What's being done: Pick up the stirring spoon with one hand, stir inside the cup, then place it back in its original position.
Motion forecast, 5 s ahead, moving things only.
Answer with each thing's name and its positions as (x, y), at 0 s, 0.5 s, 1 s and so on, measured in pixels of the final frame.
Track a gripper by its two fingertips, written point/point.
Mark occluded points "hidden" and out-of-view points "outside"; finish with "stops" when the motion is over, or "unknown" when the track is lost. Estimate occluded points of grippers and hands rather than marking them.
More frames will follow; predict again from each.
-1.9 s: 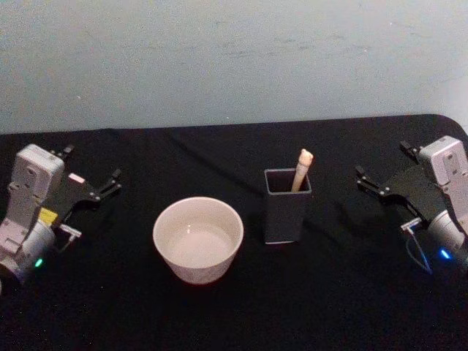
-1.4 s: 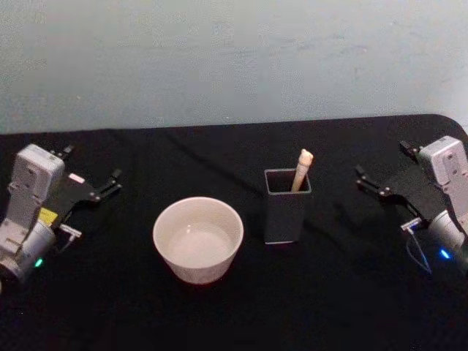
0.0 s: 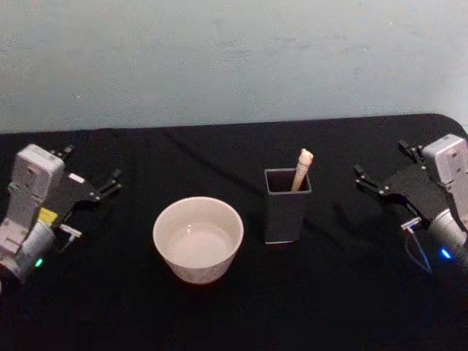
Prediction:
metal spoon with cream handle: (295, 192) (295, 192) (295, 192) (295, 192) (295, 192) (295, 192) (295, 192) (295, 192) (295, 176) (295, 161) (297, 139)
robot's right gripper: (360, 169)/(402, 146) (345, 171)/(386, 151) (316, 190)/(351, 171) (297, 180)/(332, 160) (287, 172)/(322, 152) (284, 171)/(319, 151) (286, 169)/(316, 151) (295, 164)/(309, 156) (297, 162)/(305, 157) (294, 145)/(302, 140) (307, 107)/(315, 102)

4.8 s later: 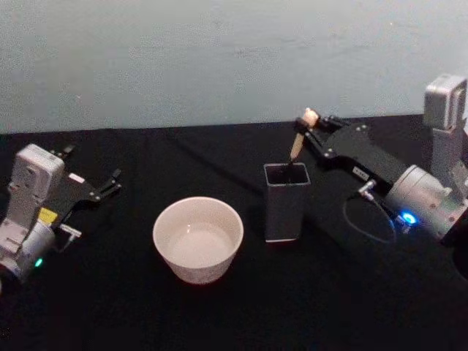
metal spoon with cream handle: (295, 152) (283, 132) (256, 127) (231, 163) (210, 195) (207, 202) (209, 200) (217, 208) (209, 222) (204, 216) (215, 206)
robot's right gripper: (301, 123)/(309, 118) (306, 93)/(315, 88) (266, 96)/(273, 89) (222, 140)/(228, 131) (208, 170)/(213, 161) (203, 181)/(208, 171) (201, 180)/(206, 170) (218, 180)/(223, 171) (210, 207)/(215, 196) (192, 194)/(197, 184) (213, 180)/(218, 171)

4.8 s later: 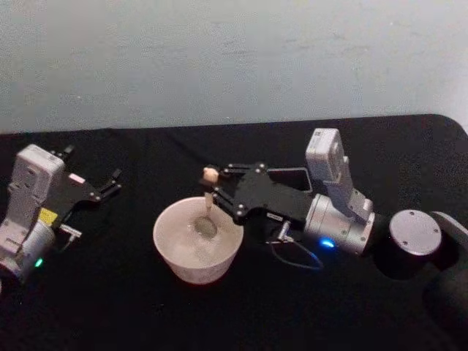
metal spoon with cream handle: (208, 203) (217, 213) (202, 225) (201, 208) (220, 208) (212, 208) (204, 208) (205, 205) (217, 214) (214, 222) (212, 209)
robot's right gripper: (204, 181)/(209, 172) (219, 190)/(224, 180) (195, 205)/(200, 195) (197, 182)/(203, 173) (217, 182)/(223, 173) (211, 207)/(216, 198) (188, 204)/(193, 194) (202, 180)/(208, 171) (220, 186)/(226, 177) (201, 213)/(206, 203) (185, 189)/(190, 179)

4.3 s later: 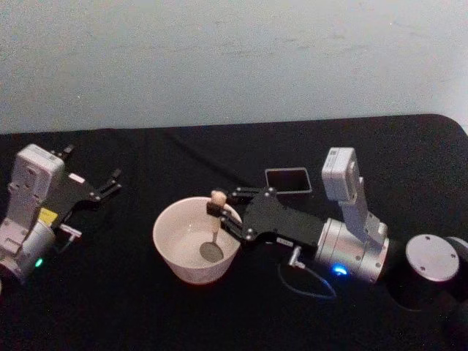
metal spoon with cream handle: (215, 227) (213, 214) (210, 202) (210, 190) (226, 163) (262, 113) (275, 130) (288, 147) (293, 166) (288, 190) (289, 195)
robot's right gripper: (213, 204)/(218, 195) (188, 202)/(193, 193) (191, 178)/(197, 169) (206, 171)/(212, 162) (217, 142)/(224, 133) (267, 88)/(275, 79) (306, 94)/(313, 85) (303, 118)/(310, 110) (295, 138)/(301, 130) (288, 162)/(294, 156) (289, 169)/(296, 163)

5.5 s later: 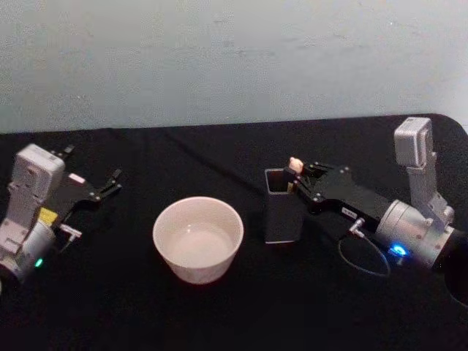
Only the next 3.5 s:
robot's right gripper: (289, 171)/(296, 165) (282, 175)/(300, 160) (276, 181)/(307, 155) (297, 116)/(334, 92) (334, 127)/(376, 112) (322, 161)/(361, 146) stops

